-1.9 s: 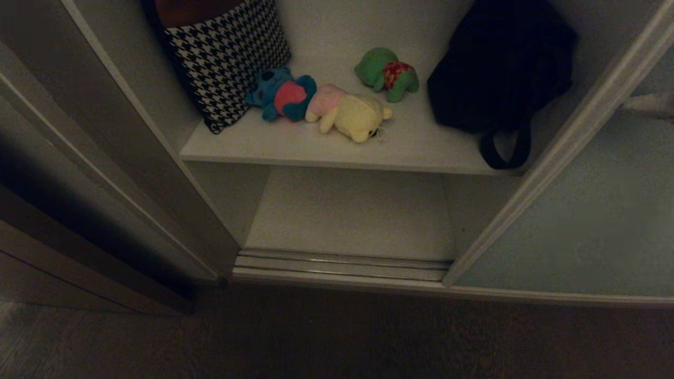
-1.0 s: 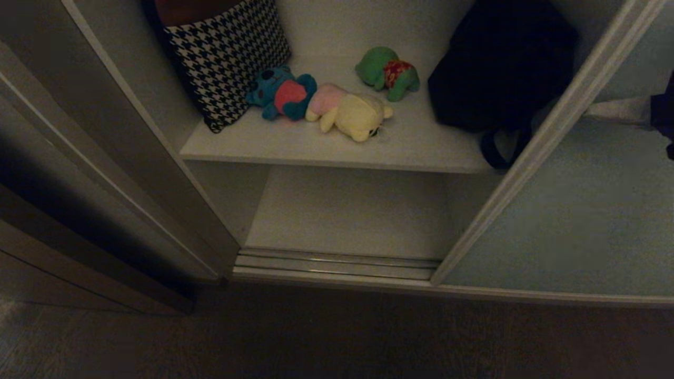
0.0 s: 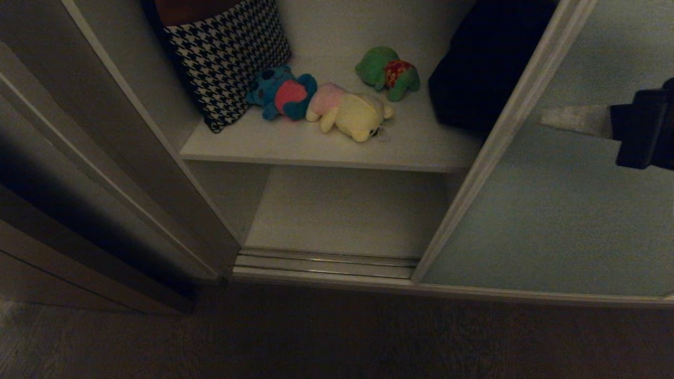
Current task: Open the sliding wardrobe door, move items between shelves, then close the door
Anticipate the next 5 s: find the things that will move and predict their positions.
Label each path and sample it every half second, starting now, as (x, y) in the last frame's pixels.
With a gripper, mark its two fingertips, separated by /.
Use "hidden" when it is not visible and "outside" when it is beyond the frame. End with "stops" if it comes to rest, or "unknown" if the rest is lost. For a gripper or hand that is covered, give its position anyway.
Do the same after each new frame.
frosted glass sliding wardrobe door: (572, 166) (571, 165) (571, 165) (566, 163) (557, 159) (537, 153) (504, 146) (471, 139) (444, 133) (427, 130) (418, 128)
robot's right gripper: (547, 115)/(548, 115) (618, 82)/(619, 82) (567, 67)/(568, 67) (541, 73)/(543, 73) (505, 87)/(506, 87) (430, 109)/(431, 109) (373, 132)/(375, 132) (419, 125)/(420, 124) (559, 67)/(561, 67) outside outside

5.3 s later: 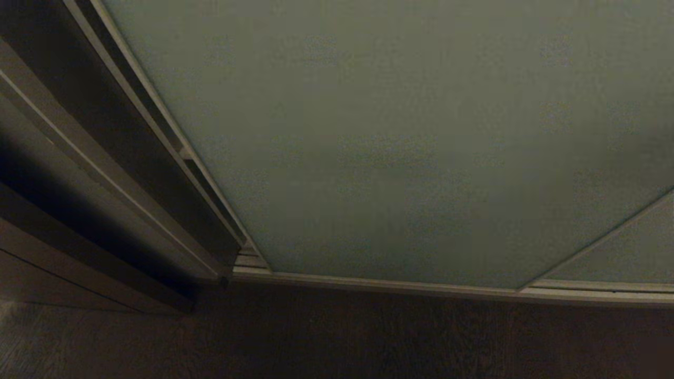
frosted glass sliding wardrobe door: (414, 127) (414, 127) (414, 127) (414, 127) (414, 127) (414, 127) (413, 127) (412, 127) (405, 126) (398, 125) (390, 123)

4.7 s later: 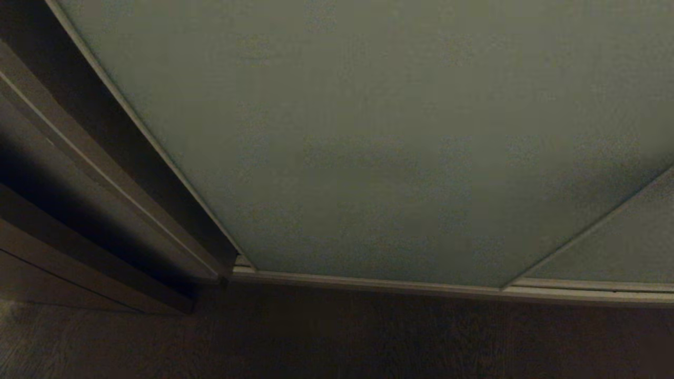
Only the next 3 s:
frosted glass sliding wardrobe door: (396, 124) (388, 122) (379, 121) stops

